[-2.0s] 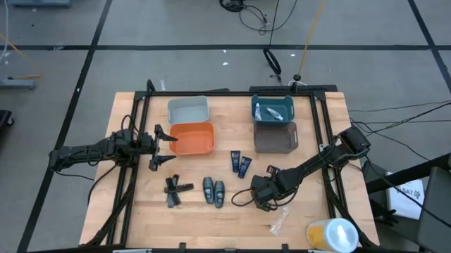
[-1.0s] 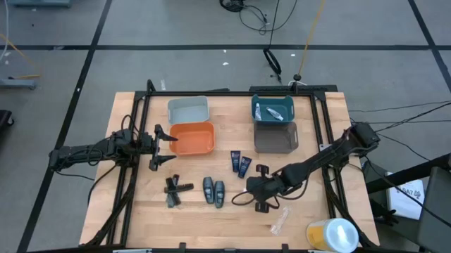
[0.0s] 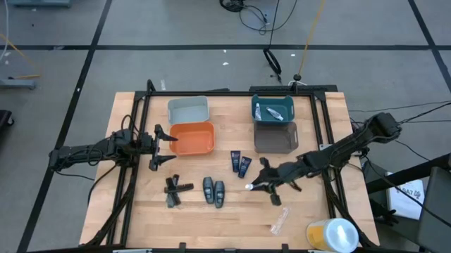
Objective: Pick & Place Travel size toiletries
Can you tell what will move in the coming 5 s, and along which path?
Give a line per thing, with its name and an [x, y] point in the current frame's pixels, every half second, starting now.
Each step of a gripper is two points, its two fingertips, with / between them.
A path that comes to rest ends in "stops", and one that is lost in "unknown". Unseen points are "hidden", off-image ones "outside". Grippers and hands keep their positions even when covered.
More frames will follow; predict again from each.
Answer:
small white toothpaste tube: [253, 188] [260, 169] [268, 150] [272, 132] [277, 116] [279, 106] [275, 106] [268, 109] [261, 112] stops
robot's right gripper: [250, 189]/[249, 186] [267, 170]/[266, 167] [270, 149]/[269, 147] [270, 129]/[270, 127] [274, 113]/[275, 111] [276, 103]/[277, 101] [275, 103]/[276, 101] [274, 103]/[277, 101] [268, 109]/[272, 105] [256, 136]/[257, 130] [260, 173]/[258, 168]

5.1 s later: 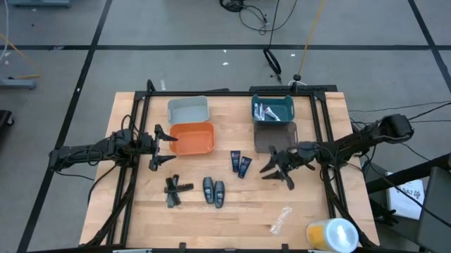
robot's right gripper: [261, 177]/[259, 172] [270, 189]/[269, 189] [285, 183]/[285, 183] [287, 178]/[287, 178] [286, 176]/[286, 176] [280, 166]/[280, 166] [276, 158]/[276, 158] [275, 153]/[275, 153] [272, 148]/[272, 148] [249, 160]/[249, 159] [240, 176]/[239, 166]

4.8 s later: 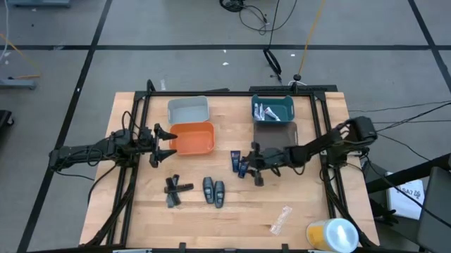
dark grey plastic bin: [276, 138] [281, 141] [284, 143] stops
robot's right gripper: [238, 171]/[238, 163] [240, 176]/[239, 166] [241, 175]/[240, 165] [243, 173]/[240, 162] [245, 178]/[241, 169] [255, 186]/[253, 177] [251, 181]/[248, 171] [250, 181]/[247, 172] [248, 179]/[246, 175] [245, 178]/[244, 174] [242, 176]/[241, 172]

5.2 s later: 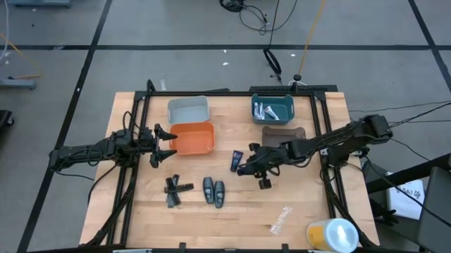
dark blue tube: [246, 167] [254, 164] [256, 164] [261, 155] [265, 151] [268, 149] [270, 146] [265, 143] [264, 143] stops
robot's right gripper: [243, 174]/[242, 169] [252, 164]/[251, 160] [253, 165]/[253, 160] [256, 159]/[256, 155] [268, 144]/[269, 141] [268, 147]/[269, 145] [265, 146]/[266, 144] [259, 144]/[260, 142] [258, 143]/[259, 141] [260, 145]/[261, 142] [259, 145]/[262, 138]

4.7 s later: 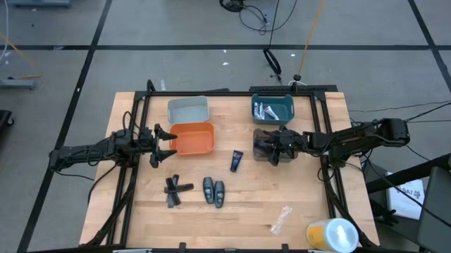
dark blue tube: [236, 161] [236, 161] [236, 161] [236, 161] [236, 161] [236, 161] hidden hidden hidden [240, 160] [251, 153]
robot's left gripper: [179, 137]/[178, 151] [179, 137]/[178, 151] [179, 137]/[178, 150] [179, 137]/[178, 147] [186, 143]/[185, 153] [188, 143]/[187, 154] [188, 143]/[187, 154] [188, 143]/[188, 155] [187, 143]/[185, 157] [184, 146]/[183, 160] [183, 144]/[182, 157]
robot's right gripper: [260, 146]/[262, 141] [261, 138]/[264, 131] [256, 159]/[256, 150] [247, 167]/[247, 158] [246, 167]/[246, 158] [234, 167]/[232, 157] [234, 173]/[230, 164] [238, 173]/[236, 165] [238, 171]/[237, 168] [233, 171]/[232, 167] [247, 154]/[247, 151]

